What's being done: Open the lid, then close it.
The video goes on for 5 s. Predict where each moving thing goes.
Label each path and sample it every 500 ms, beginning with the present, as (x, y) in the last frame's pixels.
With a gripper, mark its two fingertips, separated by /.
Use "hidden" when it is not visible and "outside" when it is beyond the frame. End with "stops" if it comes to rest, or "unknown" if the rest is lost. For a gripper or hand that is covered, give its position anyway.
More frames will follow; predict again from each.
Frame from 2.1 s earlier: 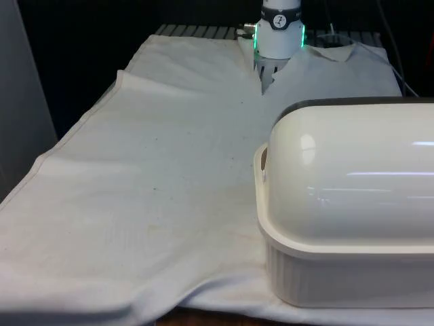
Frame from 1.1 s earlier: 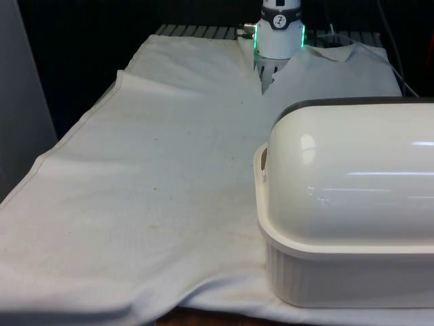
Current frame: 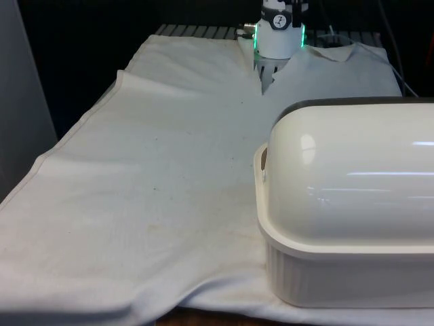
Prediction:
black robot gripper: (294, 27)/(299, 27) (306, 30)/(311, 30) (313, 37)/(318, 37) (313, 46)/(318, 46) (315, 76)/(320, 76) (327, 98)/(332, 98) (339, 111)/(344, 111) (342, 117)/(347, 117) (345, 123)/(350, 123) (348, 125)/(353, 125) (354, 129)/(358, 129)

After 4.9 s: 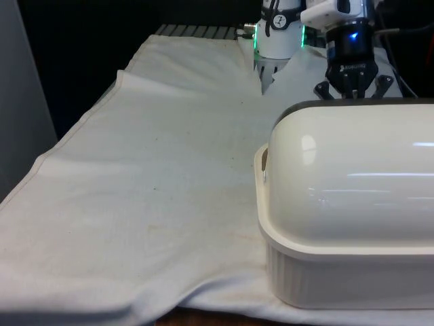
black robot gripper: (353, 130)/(357, 130) (358, 125)/(363, 125) (365, 114)/(370, 114) (373, 101)/(378, 101) (382, 100)/(387, 100) (386, 90)/(392, 90) (386, 70)/(392, 69) (385, 42)/(391, 41) (391, 31)/(397, 30) (398, 24)/(405, 23) (400, 29)/(407, 28)

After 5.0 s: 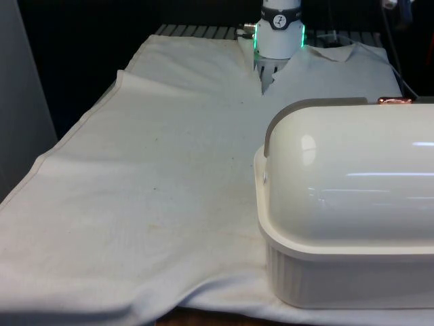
black robot gripper: (400, 29)/(407, 28) (402, 33)/(409, 33) (403, 49)/(410, 48) (403, 64)/(410, 63) (401, 78)/(408, 77) (397, 91)/(404, 91) (394, 96)/(400, 95) (390, 101)/(397, 100) (386, 107)/(392, 106) (377, 110)/(383, 109) (364, 105)/(370, 104)

